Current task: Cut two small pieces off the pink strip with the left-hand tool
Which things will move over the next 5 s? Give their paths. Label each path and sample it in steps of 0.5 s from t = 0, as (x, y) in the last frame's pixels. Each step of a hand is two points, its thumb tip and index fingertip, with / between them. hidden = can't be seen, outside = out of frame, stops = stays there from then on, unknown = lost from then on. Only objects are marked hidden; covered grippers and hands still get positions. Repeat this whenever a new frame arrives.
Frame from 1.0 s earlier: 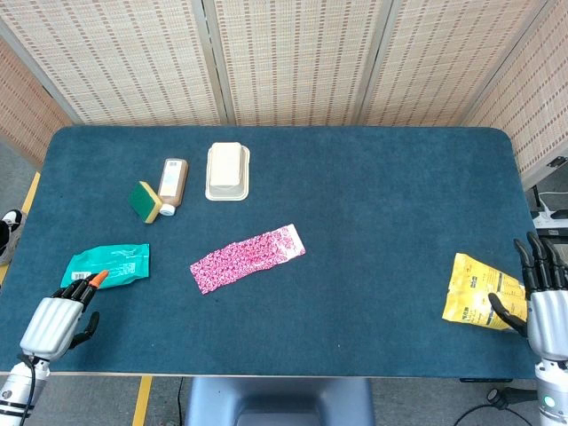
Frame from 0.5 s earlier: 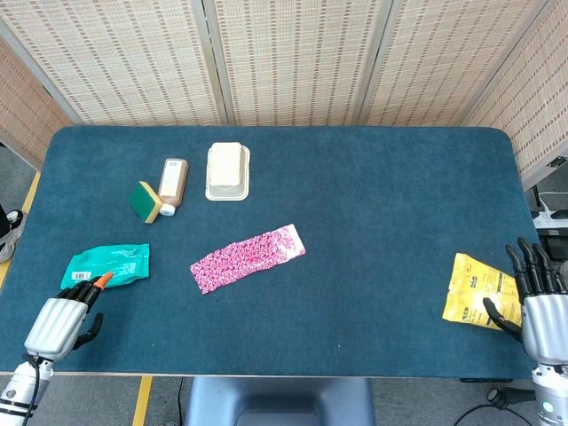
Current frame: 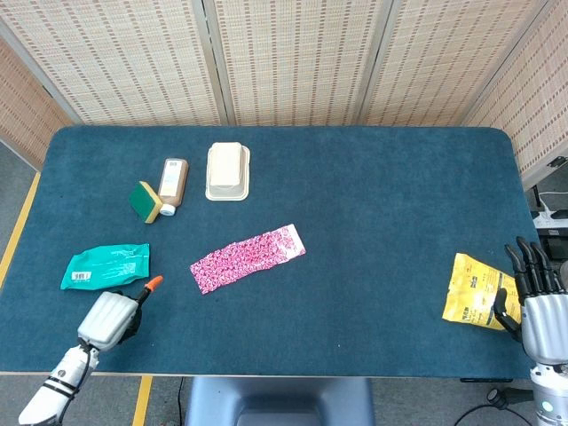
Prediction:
pink patterned card: (206, 276) (206, 276) (207, 275) (196, 279) (190, 283) (189, 283) (182, 286) (160, 312) (155, 325) stops
left robot hand: (139, 311)/(161, 278) (177, 307)/(196, 276) (189, 305)/(209, 277) (182, 310)/(201, 282) (167, 320)/(185, 293) (170, 315)/(189, 285) (168, 319)/(185, 292) (151, 333)/(170, 308) (177, 313)/(196, 282) (197, 299)/(217, 272) (200, 297)/(219, 270)

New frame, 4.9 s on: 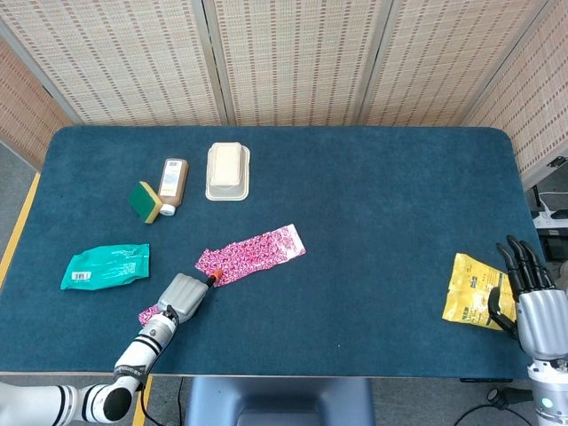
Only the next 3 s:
pink patterned card: (214, 266) (206, 266) (197, 274) (196, 274) (190, 277) (177, 292) (177, 294)
left robot hand: (201, 297)/(220, 271) (194, 301)/(212, 272) (181, 313)/(200, 286) (183, 310)/(203, 282) (183, 311)/(201, 284) (171, 321)/(188, 295) (170, 308)/(190, 274)

